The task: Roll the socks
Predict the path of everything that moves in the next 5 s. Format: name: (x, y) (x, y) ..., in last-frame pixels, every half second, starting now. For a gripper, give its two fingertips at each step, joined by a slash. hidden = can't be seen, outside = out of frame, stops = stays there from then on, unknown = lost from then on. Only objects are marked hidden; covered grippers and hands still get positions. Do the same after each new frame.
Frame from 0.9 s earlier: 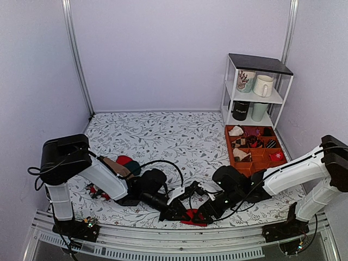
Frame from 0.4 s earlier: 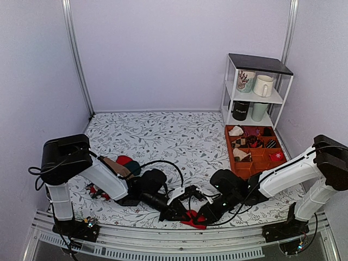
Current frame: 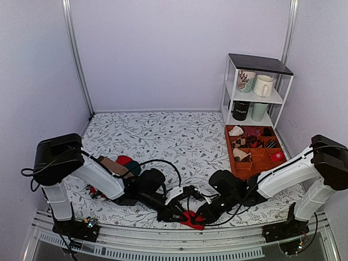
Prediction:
rolled red sock: (193, 220) (214, 168) (243, 160) (255, 156) (248, 153) (247, 154) (248, 167) (242, 168) (238, 169) (229, 168) (228, 169)
orange divided organizer tray: (257, 156) (257, 156) (257, 156) (257, 156) (257, 156) (257, 156) (257, 156) (257, 156) (254, 156) (247, 157) (245, 157)
robot's left gripper: (185, 214)/(185, 219) (163, 189)/(170, 207) (149, 169)/(160, 186) (149, 174)/(159, 191) (151, 175)/(161, 191) (153, 174)/(163, 192) (155, 177)/(163, 194) (155, 178)/(162, 196) (152, 178)/(160, 196) (149, 176)/(157, 194) (149, 178)/(157, 196)
robot's right gripper: (193, 222)/(195, 220) (212, 174)/(216, 173) (254, 151)/(258, 152) (255, 156)/(259, 157) (245, 160)/(249, 159) (243, 150)/(246, 149) (247, 166)/(251, 167) (240, 169)/(244, 169) (233, 172)/(237, 172) (222, 173)/(226, 172) (227, 169)/(231, 167)

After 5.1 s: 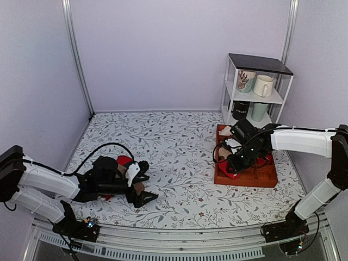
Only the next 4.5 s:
rolled red sock: (228, 169) (241, 158) (245, 152) (243, 149) (243, 153) (244, 156) (245, 157) (245, 158) (245, 158) hidden
robot's right gripper: (228, 170)/(231, 169) (241, 151)/(245, 149) (250, 159)/(254, 156) (246, 151)/(248, 148) (245, 157)/(247, 154) (246, 161)/(248, 158) (243, 161)/(248, 157) (242, 153)/(248, 147) (239, 139)/(252, 132) (204, 172)/(217, 163)

